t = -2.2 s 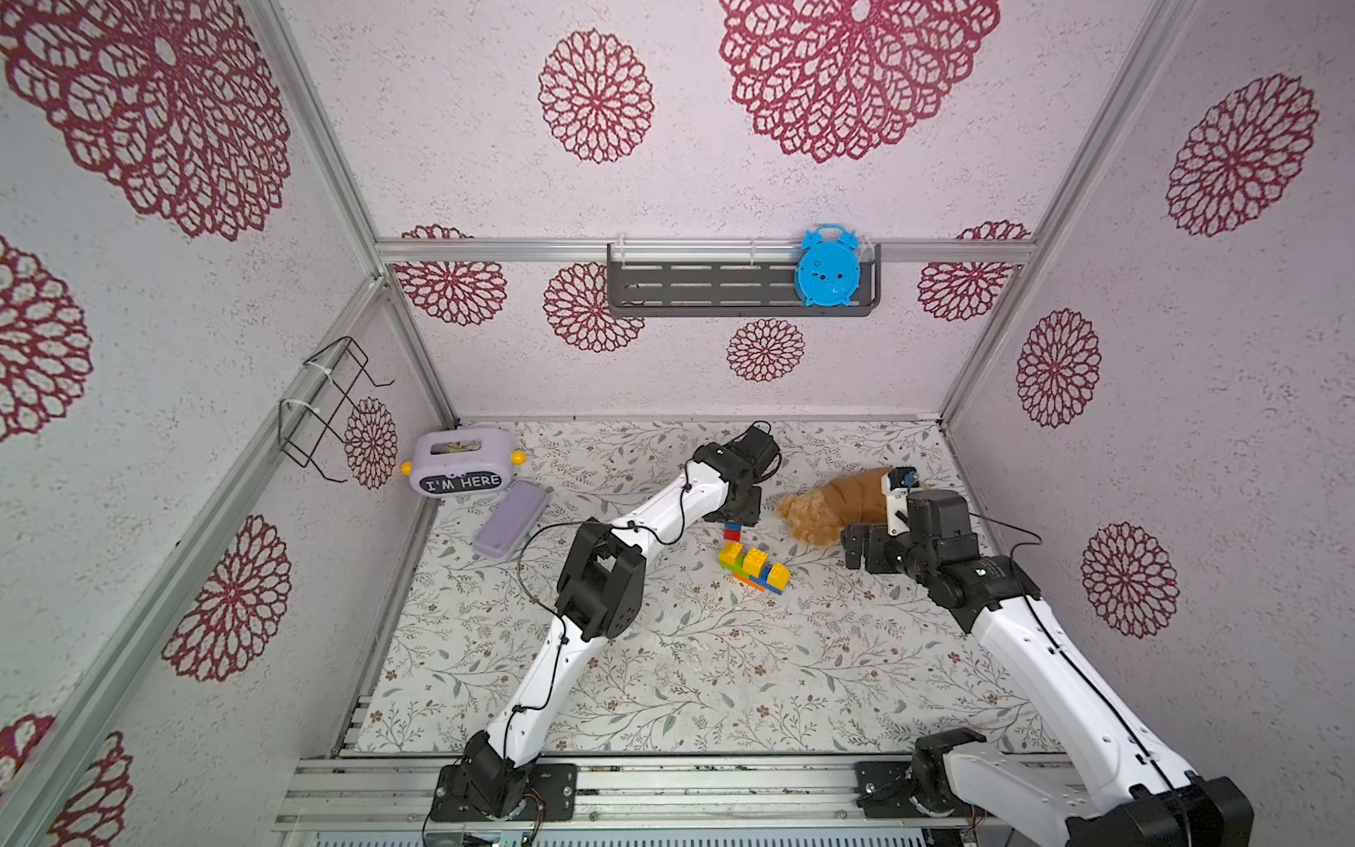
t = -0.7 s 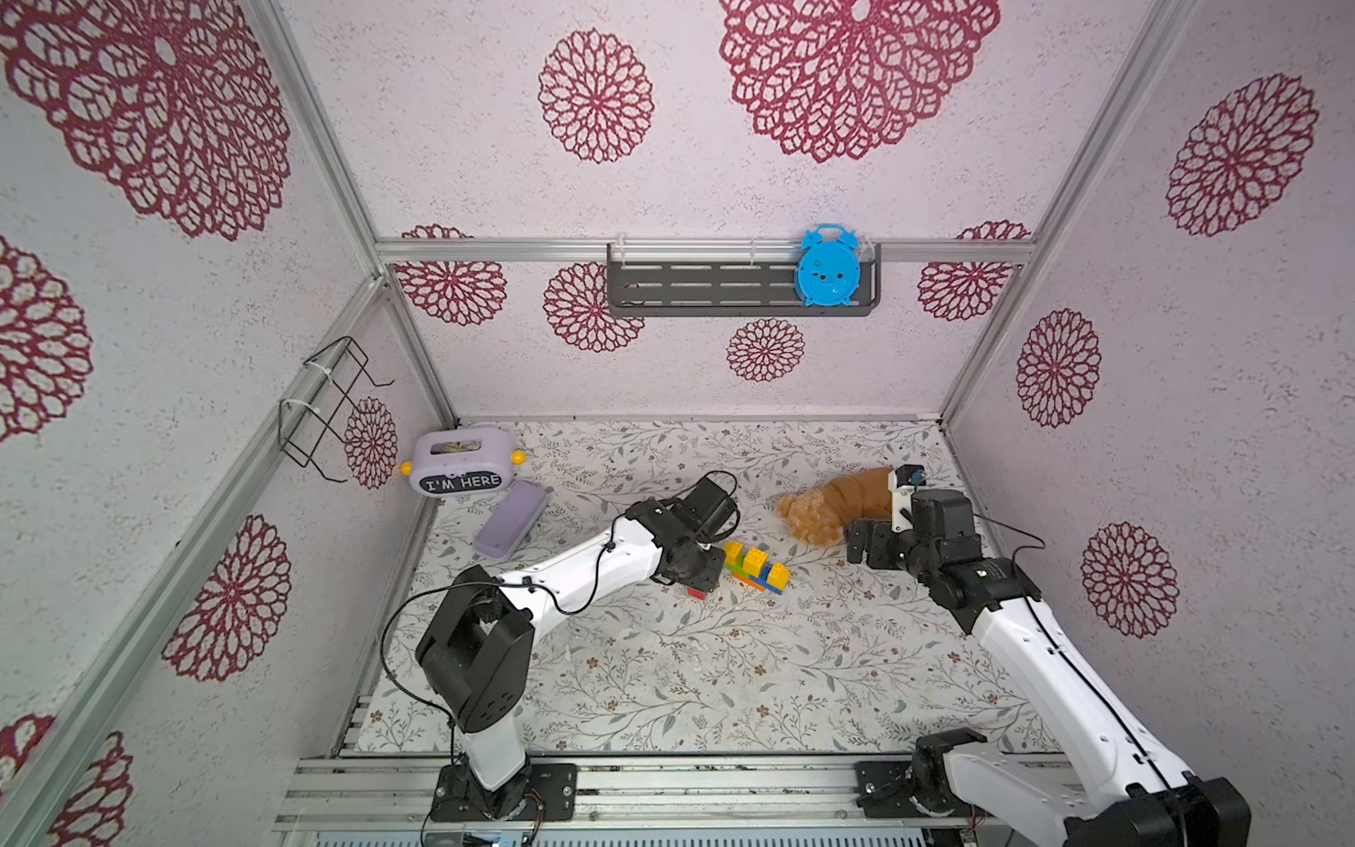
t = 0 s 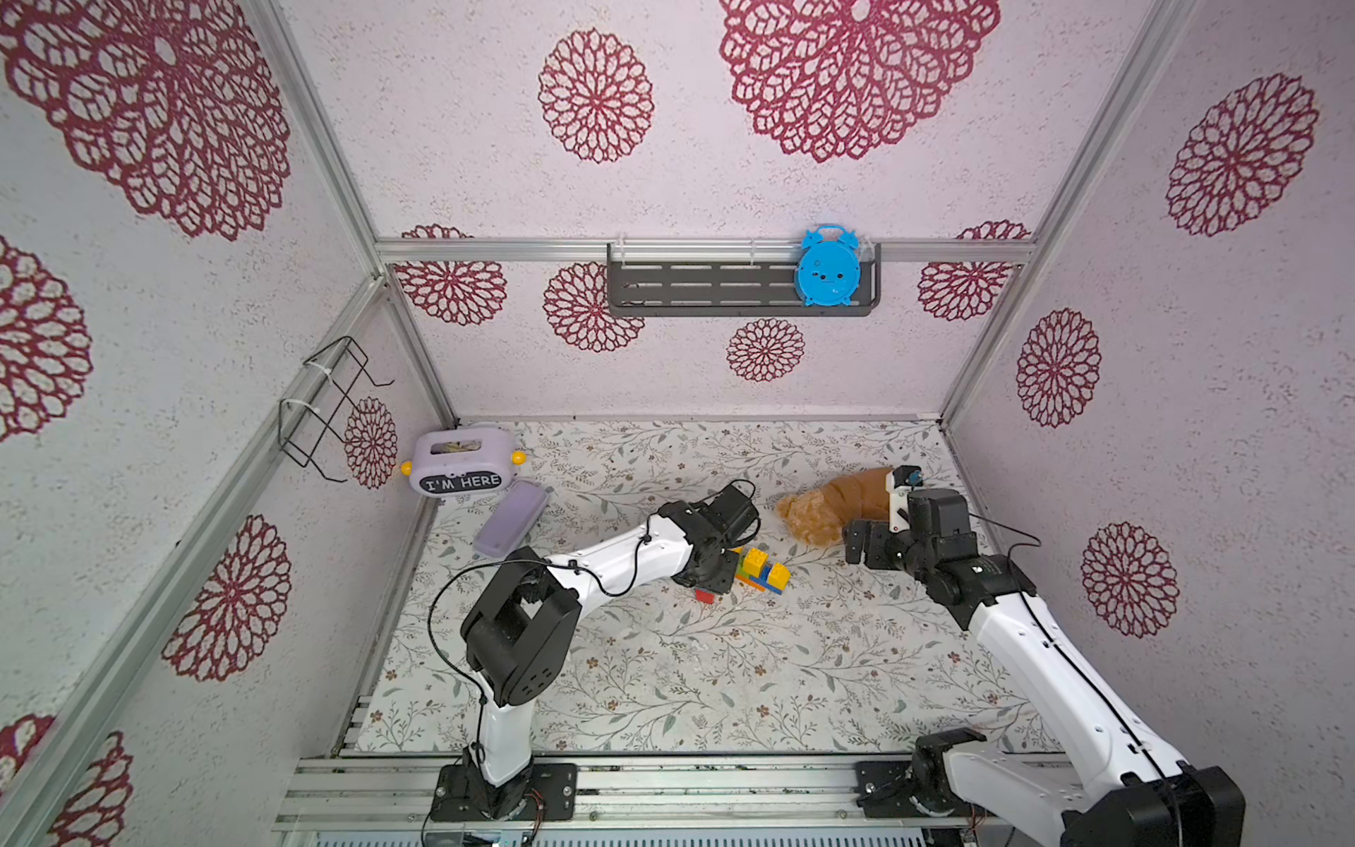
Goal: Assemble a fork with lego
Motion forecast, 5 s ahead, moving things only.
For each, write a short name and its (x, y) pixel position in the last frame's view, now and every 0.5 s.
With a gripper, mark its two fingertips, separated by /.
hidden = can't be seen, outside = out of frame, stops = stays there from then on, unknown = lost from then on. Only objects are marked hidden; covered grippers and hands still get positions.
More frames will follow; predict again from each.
robot's left gripper: (699, 574)/(719, 581) (696, 575)/(730, 586) (690, 576)/(727, 591) (685, 576)/(719, 590) (676, 580)/(709, 594) (666, 578)/(705, 595) (605, 551)/(661, 563) (586, 551)/(643, 561) (582, 551)/(639, 560) (579, 553)/(637, 562) (584, 569)/(638, 594)
robot's right gripper: (846, 531)/(902, 534) (839, 531)/(894, 527) (835, 531)/(890, 524) (835, 533)/(890, 526) (826, 539)/(879, 530) (774, 569)/(815, 541) (751, 581)/(774, 553) (748, 584)/(762, 564) (748, 582)/(760, 566) (745, 580)/(756, 567) (742, 547)/(755, 535)

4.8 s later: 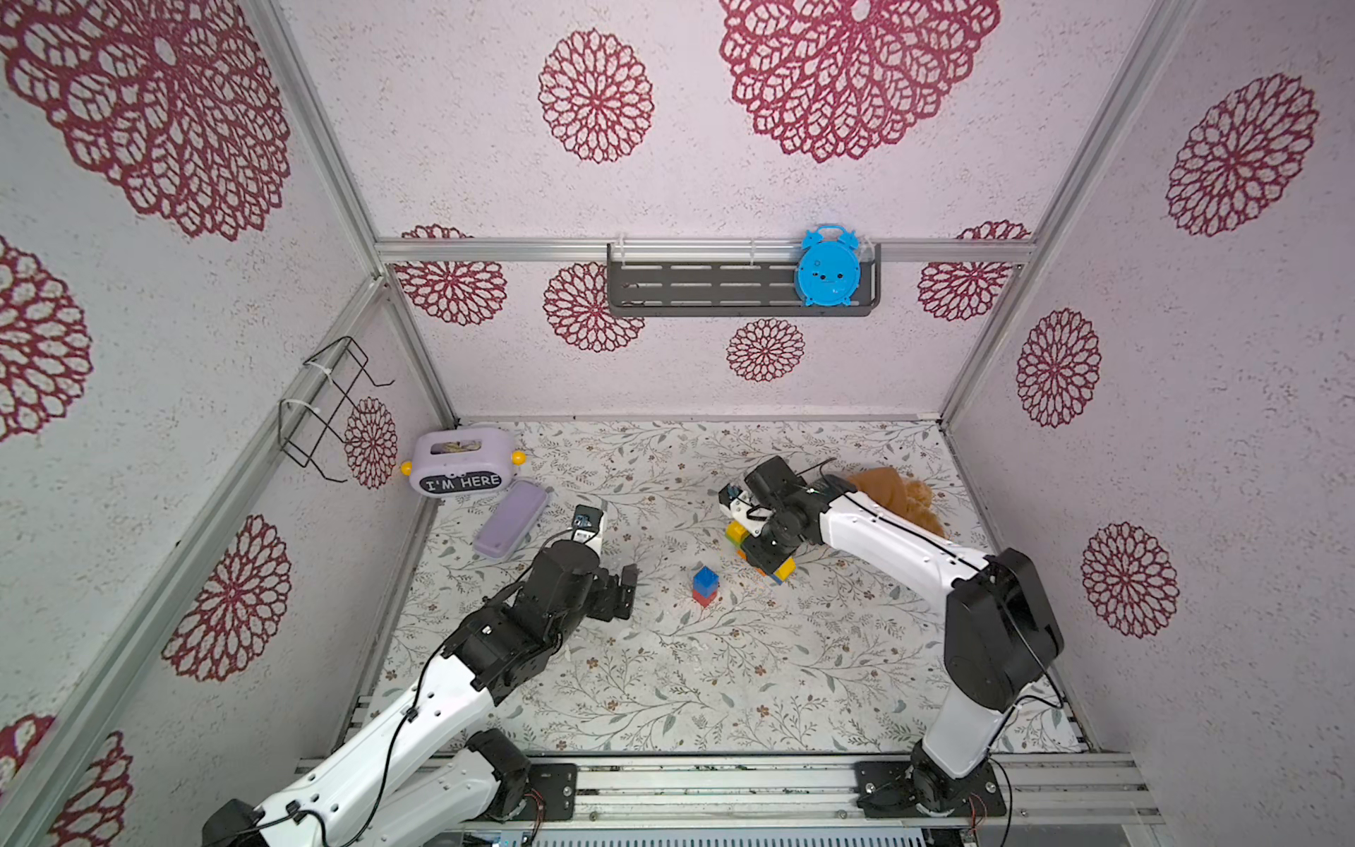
yellow multicolour lego fork head: (760, 553) (724, 551) (711, 559) stops
robot's left gripper: (575, 555)/(633, 569) (594, 583)/(642, 619) (598, 579)/(645, 617) stops
robot's right gripper: (750, 562)/(763, 549) (716, 560)/(730, 548) (704, 568)/(717, 556) stops

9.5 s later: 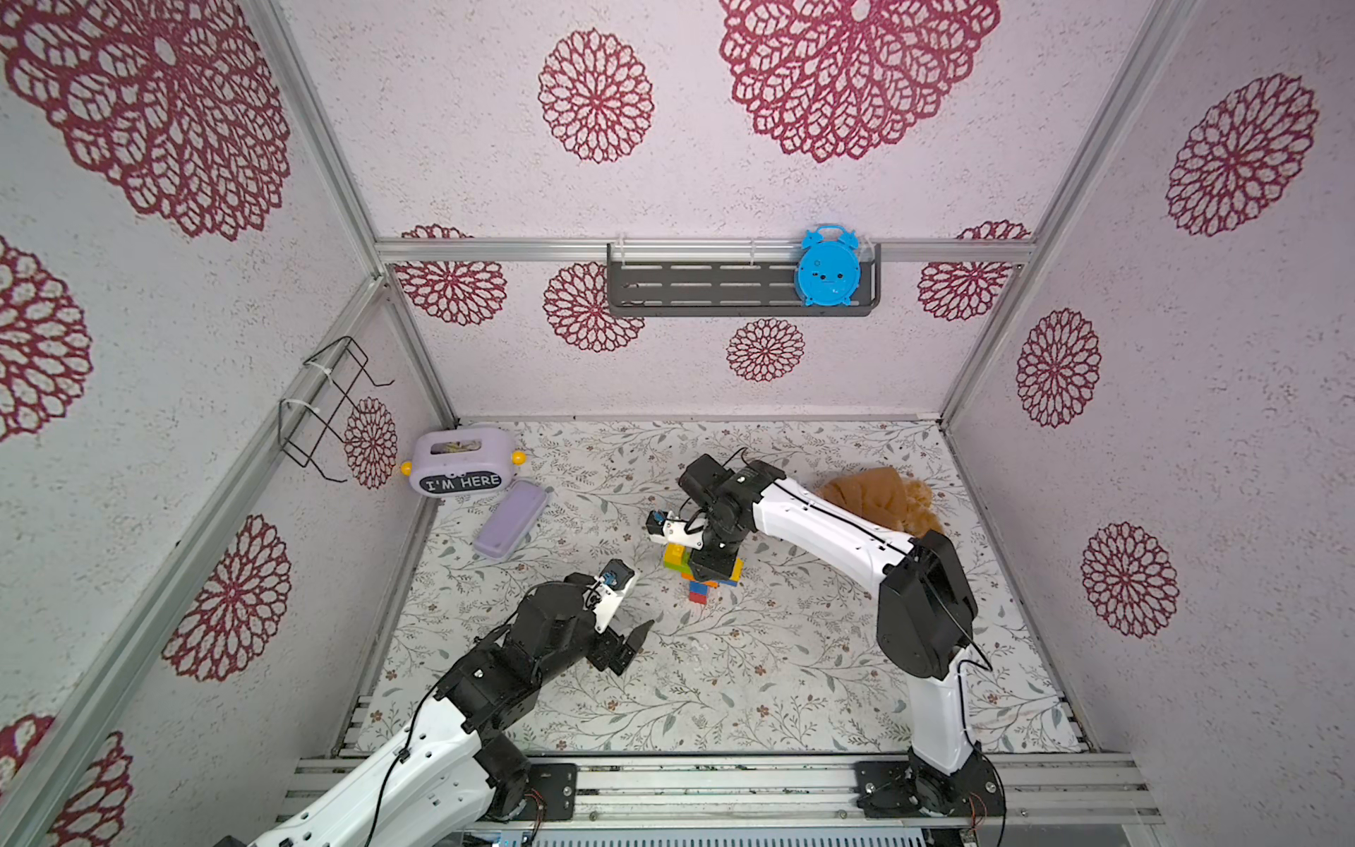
red and blue lego stack: (697, 584) (697, 584) (697, 584) (697, 584) (697, 585) (697, 587) (697, 587) (697, 587) (699, 582) (704, 573) (724, 589)
yellow multicolour lego fork head: (701, 563) (701, 563) (701, 563) (701, 563) (701, 563) (701, 563) (701, 563) (701, 563) (706, 555) (716, 541) (754, 553)
robot's right gripper: (701, 579)/(706, 562) (701, 587)/(706, 570) (699, 580)/(704, 563) (697, 581)/(704, 561) (694, 577)/(708, 537) (730, 559)/(755, 510) (718, 580)/(739, 531) (702, 579)/(716, 544) (698, 581)/(706, 559) (708, 564)/(717, 551) (749, 564)/(760, 565)

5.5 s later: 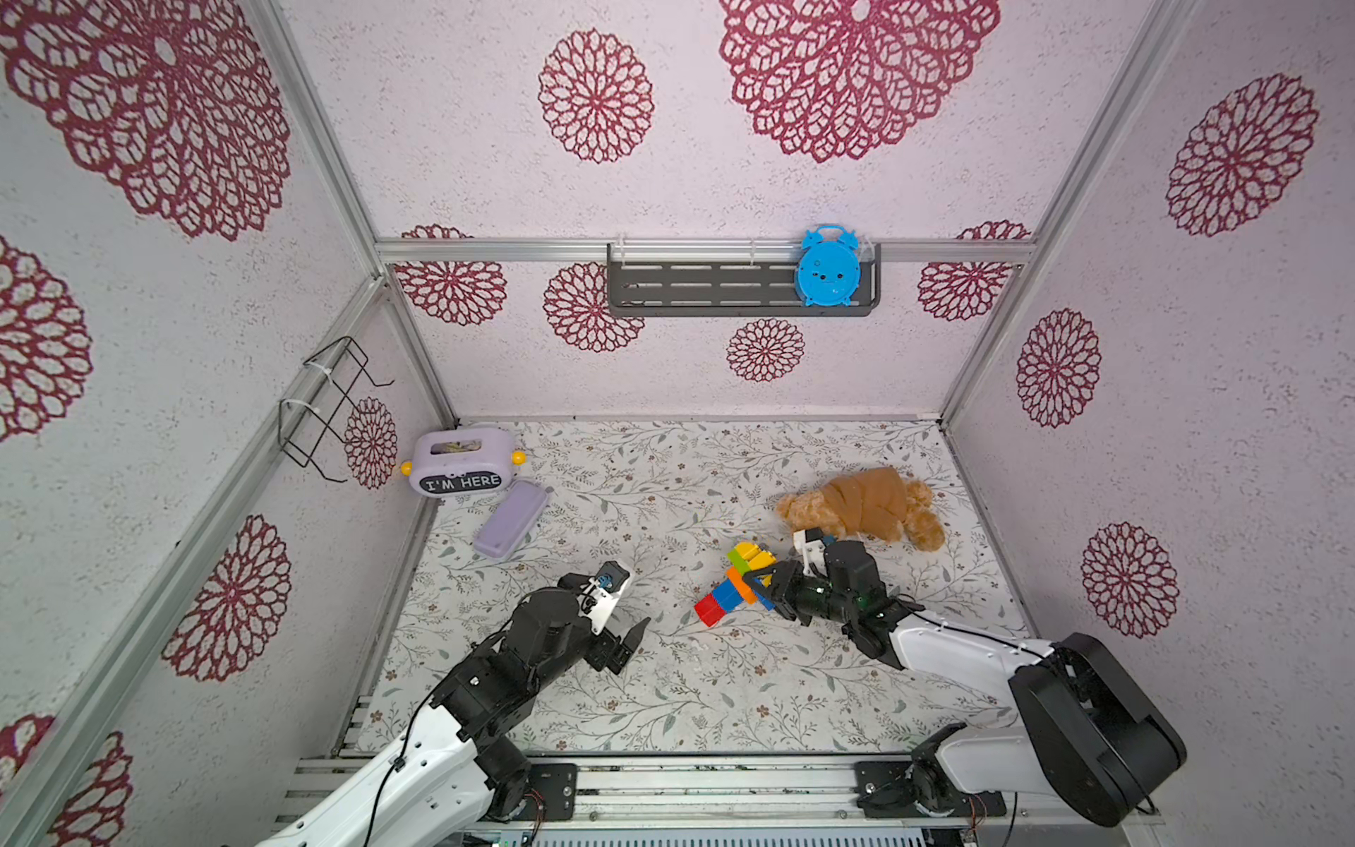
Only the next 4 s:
robot's left gripper: (603, 581)/(648, 621) (603, 582)/(648, 622) (604, 583)/(648, 623) (590, 572)/(639, 607) (485, 526)/(549, 521) (461, 559)/(519, 547) (476, 540)/(531, 531) (474, 528)/(526, 519) (466, 523)/(519, 512)
robot's right gripper: (745, 576)/(754, 586) (738, 585)/(745, 597) (738, 573)/(757, 603) (774, 584)/(800, 618) (877, 518)/(930, 539) (883, 561)/(937, 574) (875, 536)/(928, 543) stops

